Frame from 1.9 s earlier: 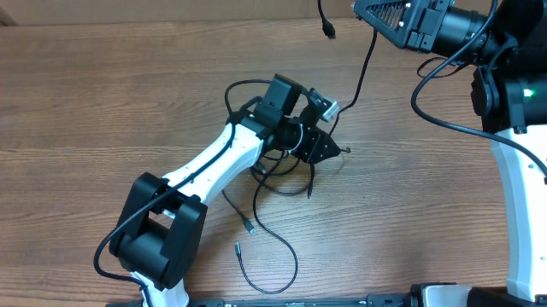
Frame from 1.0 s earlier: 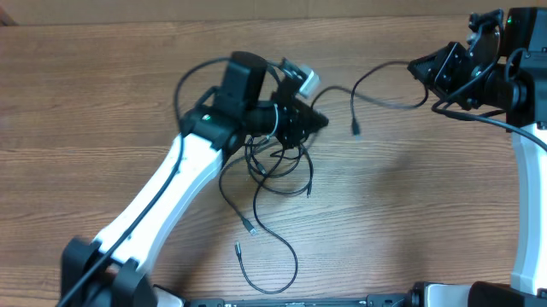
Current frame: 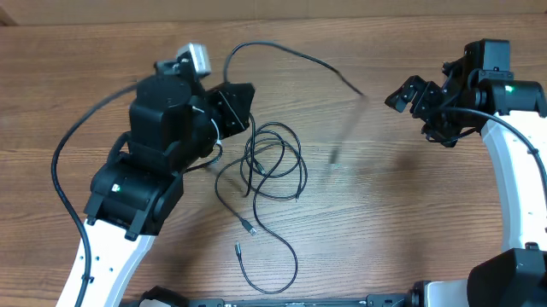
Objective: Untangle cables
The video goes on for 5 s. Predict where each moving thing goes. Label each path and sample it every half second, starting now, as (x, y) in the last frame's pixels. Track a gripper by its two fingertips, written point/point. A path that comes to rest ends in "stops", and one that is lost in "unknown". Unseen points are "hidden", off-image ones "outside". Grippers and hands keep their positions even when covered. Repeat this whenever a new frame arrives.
short black cable: (273, 99) (219, 124) (161, 124) (130, 131) (133, 142) (127, 145) (117, 146) (98, 154) (80, 158) (79, 154) (76, 152)
robot's left gripper: (247, 87)/(247, 87) (202, 76)/(202, 76) (115, 83)/(115, 83) (100, 93)/(100, 93) (123, 117)/(123, 117) (108, 130)/(108, 130) (108, 132)/(108, 132) (85, 143)/(85, 143) (61, 162)/(61, 162) (66, 172)/(83, 143) (80, 220)/(88, 191)

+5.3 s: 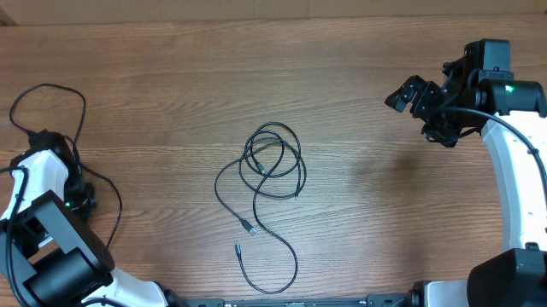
short black cable: (74, 151) (74, 151) (74, 151) (71, 149) (60, 140) (53, 136) stops
robot's left gripper: (76, 241)/(79, 220) (55, 246)/(57, 237) (62, 250)/(66, 235) (52, 230)/(52, 228) outside outside outside/(28, 70) (112, 91)/(121, 70) (181, 155)/(191, 124) (212, 175)/(244, 161) (240, 177)/(278, 179)

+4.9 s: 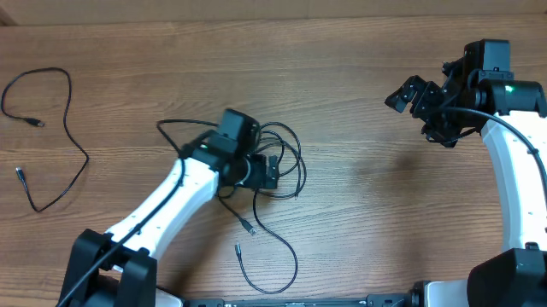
black cable with silver plug: (268, 202) (268, 202) (268, 202) (268, 202) (268, 202) (268, 202) (268, 202) (268, 202) (270, 202) (280, 202) (284, 201)
black USB cable: (261, 169) (261, 169) (261, 169) (261, 169) (261, 169) (261, 169) (261, 169) (261, 169) (263, 167) (275, 161) (283, 155)
robot's left gripper: (238, 175)/(276, 175) (237, 162)/(279, 163) (245, 155)/(287, 158) (254, 164)/(293, 167) (277, 159)/(277, 159) (265, 163)/(273, 164) (255, 161)/(262, 160) (251, 167)/(260, 164) (263, 162)/(263, 162) (278, 158)/(279, 158) (287, 149)/(287, 149)

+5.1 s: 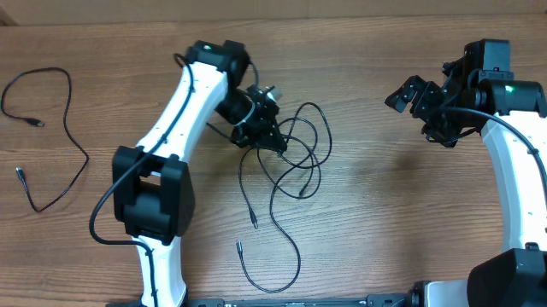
black cable with silver plug: (285, 200) (273, 198) (271, 200) (262, 189) (263, 188) (265, 189) (267, 191) (272, 195) (280, 195) (288, 194) (286, 200)
black USB cable: (284, 153) (270, 149) (268, 155) (248, 142) (253, 140) (257, 142) (260, 147) (262, 153) (279, 149) (297, 145) (296, 150)
robot's left gripper: (284, 148)/(284, 148) (270, 145)/(271, 145) (267, 158)/(267, 158) (237, 145)/(238, 145) (244, 131)/(245, 131) (253, 139)/(254, 139) (259, 154)/(259, 154) (257, 166)/(257, 166) (259, 177)/(259, 177) (257, 177)/(257, 177) (235, 157)/(235, 157)
robot's right gripper: (390, 103)/(422, 130) (390, 103)/(422, 130) (390, 100)/(422, 126) (374, 116)/(398, 142) (317, 144)/(329, 151) (275, 174)/(275, 174) (269, 167)/(269, 167) (270, 144)/(270, 144) (304, 114)/(304, 114) (364, 132)/(364, 132) (356, 153)/(364, 159)

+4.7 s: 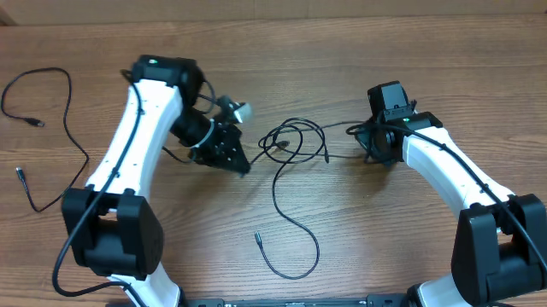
black cable with silver plug: (291, 194) (283, 205) (274, 216) (273, 218) (273, 218) (273, 218) (273, 218) (273, 219) (275, 218) (284, 213) (296, 207)
black USB cable: (303, 143) (291, 155) (279, 167) (276, 169) (276, 169) (276, 169) (276, 169) (276, 170) (279, 170) (291, 163) (304, 155)
robot's left gripper: (247, 169)/(247, 169) (238, 155)/(238, 155) (239, 153)/(239, 153) (242, 190)/(253, 190) (248, 198)/(262, 195) (248, 205)/(259, 203) (248, 199)/(254, 197) (249, 204)/(249, 204) (252, 206)/(252, 206) (273, 175)/(273, 175) (288, 167)/(288, 167)
robot's right gripper: (371, 144)/(373, 146) (330, 156)/(344, 164) (299, 151)/(324, 164) (300, 151)/(325, 164) (301, 151)/(326, 164) (301, 151)/(327, 164) (301, 152)/(327, 165) (301, 152)/(327, 165) (301, 152)/(327, 165) (301, 151)/(327, 167) (296, 155)/(307, 169)

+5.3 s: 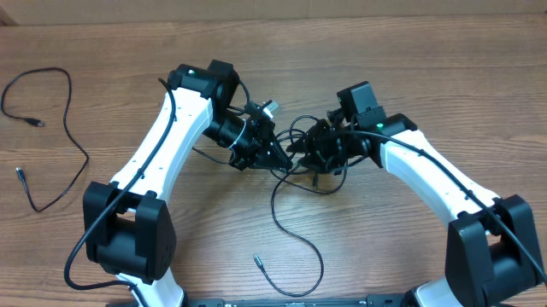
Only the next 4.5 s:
black cable with silver plug: (298, 206) (314, 200) (331, 200) (346, 199) (349, 199) (346, 198) stops
black USB cable: (308, 153) (315, 148) (301, 136) (290, 126) (288, 127) (287, 125) (285, 123) stops
robot's left gripper: (291, 166)/(291, 166) (290, 163)/(290, 163) (253, 136)/(253, 136) (207, 124)/(207, 124) (206, 133)/(206, 133) (205, 134)/(205, 133) (205, 133)/(205, 133) (206, 130)/(206, 130) stops
robot's right gripper: (293, 149)/(300, 159) (327, 139)/(331, 144) (337, 148)/(341, 153) (362, 155)/(369, 164) (342, 140)/(369, 154) (329, 136)/(360, 147) (318, 148)/(346, 156) (319, 156)/(330, 161) (317, 150)/(326, 153) (320, 148)/(320, 148)

